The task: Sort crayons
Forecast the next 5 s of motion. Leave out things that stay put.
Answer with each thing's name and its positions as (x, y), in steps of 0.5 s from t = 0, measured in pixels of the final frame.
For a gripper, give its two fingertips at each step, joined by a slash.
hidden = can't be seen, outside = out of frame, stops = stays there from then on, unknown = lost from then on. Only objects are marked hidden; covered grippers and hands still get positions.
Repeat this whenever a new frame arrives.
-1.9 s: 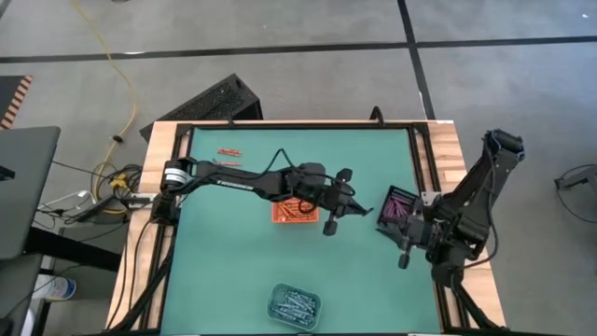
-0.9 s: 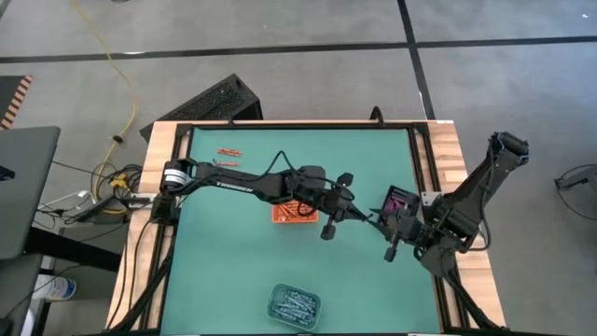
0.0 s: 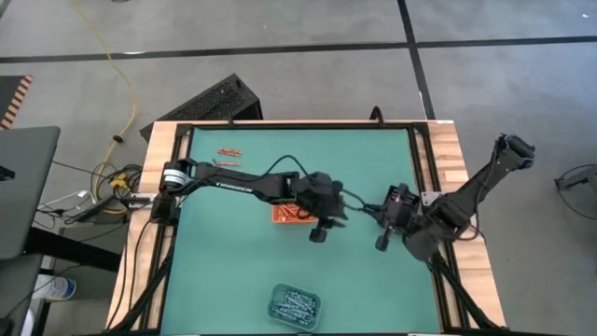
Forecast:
purple crayon: (362, 210) hidden hidden hidden hidden hidden hidden (398, 209) stops
robot's left gripper: (350, 219)/(349, 225) (305, 247)/(301, 255) (287, 264)/(281, 272) (276, 248)/(272, 257) (260, 234)/(256, 242) (248, 211)/(246, 220) (231, 175)/(233, 184) (229, 165)/(230, 173) (229, 159)/(230, 166) (227, 164)/(228, 169) (230, 166)/(230, 166)
robot's right gripper: (364, 207)/(364, 207) (364, 203)/(364, 203) (391, 201)/(391, 201) (409, 200)/(408, 199) (408, 203)/(404, 193) (385, 213)/(384, 202) (351, 240)/(350, 228) (341, 260)/(339, 248) stops

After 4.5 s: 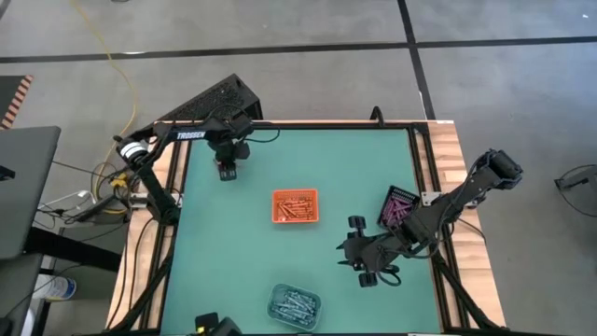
orange crayon: hidden hidden (258, 167) hidden hidden (293, 204) stops
robot's left gripper: (227, 164)/(228, 169) (230, 166)/(230, 166) (247, 166)/(247, 166) (278, 199)/(278, 199) (291, 211)/(291, 211) (290, 207)/(287, 215) (257, 164)/(255, 172) (235, 147)/(234, 154) (228, 149)/(227, 155) (227, 151)/(227, 158) (231, 155)/(231, 156)
robot's right gripper: (339, 262)/(337, 250) (338, 261)/(336, 249) (340, 262)/(338, 250) (348, 263)/(349, 250) (342, 268)/(343, 257) (340, 269)/(341, 257) (340, 273)/(341, 262) (337, 271)/(338, 261) (332, 263)/(334, 253) stops

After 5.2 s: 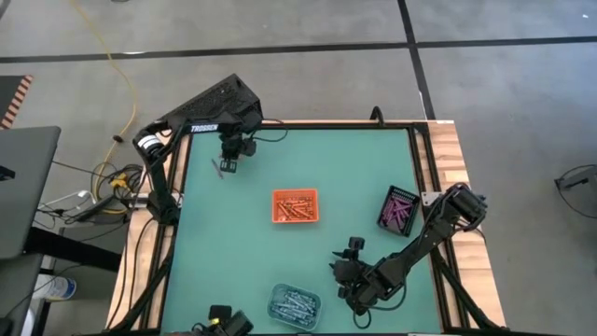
robot's left gripper: (230, 157)/(230, 157) (238, 169)/(238, 169) (278, 194)/(278, 194) (293, 213)/(293, 213) (296, 210)/(296, 212) (296, 200)/(293, 207) (247, 184)/(245, 191) (228, 186)/(225, 192) (214, 176)/(211, 182) (215, 170)/(212, 175) (217, 172)/(215, 176)

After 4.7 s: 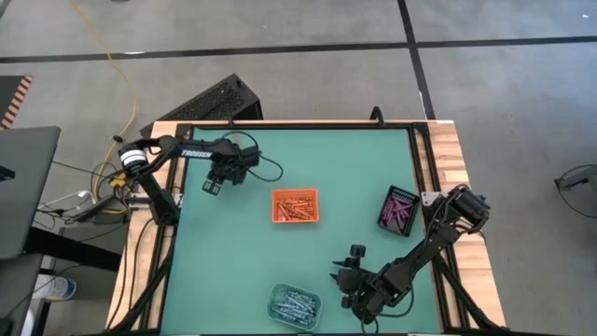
purple crayon: hidden hidden hidden hidden hidden hidden hidden (317, 230) (313, 248) (311, 256) (322, 251)
robot's left gripper: (215, 170)/(212, 175) (215, 176)/(214, 177) (218, 176)/(218, 176) (231, 174)/(231, 174) (271, 182)/(271, 182) (298, 203)/(298, 203) (316, 212)/(316, 212) (322, 226)/(322, 226) (315, 248)/(315, 248) (314, 254)/(314, 254) (314, 255)/(314, 255)
robot's right gripper: (330, 272)/(332, 261) (330, 272)/(332, 261) (329, 271)/(331, 261) (330, 271)/(331, 261) (331, 270)/(333, 259) (346, 263)/(349, 253) (356, 254)/(361, 245) (348, 254)/(354, 243) (323, 256)/(328, 245) (312, 259)/(315, 249) (313, 256)/(313, 255)

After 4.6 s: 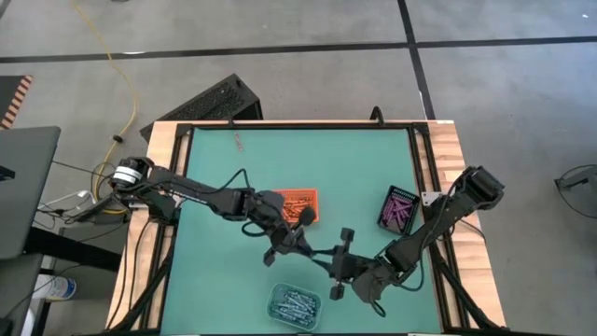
purple crayon: (311, 257) (325, 249) (339, 242) (348, 238) (392, 211) (393, 209) hidden hidden hidden (396, 210) (396, 210)
robot's left gripper: (314, 254)/(314, 254) (313, 255)/(313, 255) (315, 242)/(310, 248) (302, 250)/(295, 257) (300, 264)/(293, 272) (295, 274)/(287, 282) (297, 267)/(290, 276) (304, 212)/(302, 222) (274, 123)/(278, 132) (237, 108)/(243, 115) (226, 127)/(233, 130)
robot's right gripper: (313, 259)/(314, 251) (313, 255)/(313, 255) (320, 248)/(320, 248) (373, 222)/(373, 222) (402, 211)/(402, 211) (409, 206)/(409, 205) (411, 206)/(406, 198) (380, 214)/(381, 204) (341, 251)/(342, 240) (339, 262)/(339, 251) (339, 264)/(339, 254)

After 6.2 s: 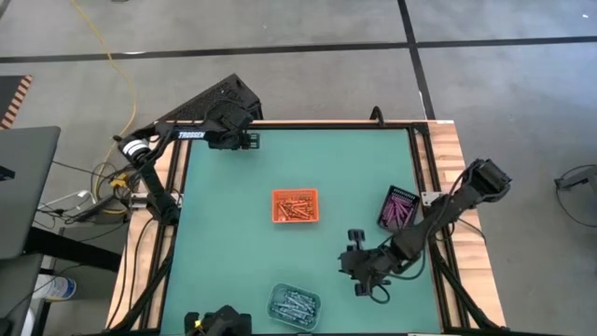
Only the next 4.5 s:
orange crayon: hidden hidden hidden hidden hidden (287, 187) (290, 197) (293, 200) (298, 203) (298, 203)
robot's left gripper: (235, 143)/(243, 143) (234, 144)/(242, 145) (238, 149)/(239, 149) (245, 154)/(245, 154) (264, 165)/(264, 165) (283, 193)/(283, 193) (287, 201)/(287, 201) (289, 201)/(289, 201) (292, 206)/(293, 208) (291, 207)/(291, 212)

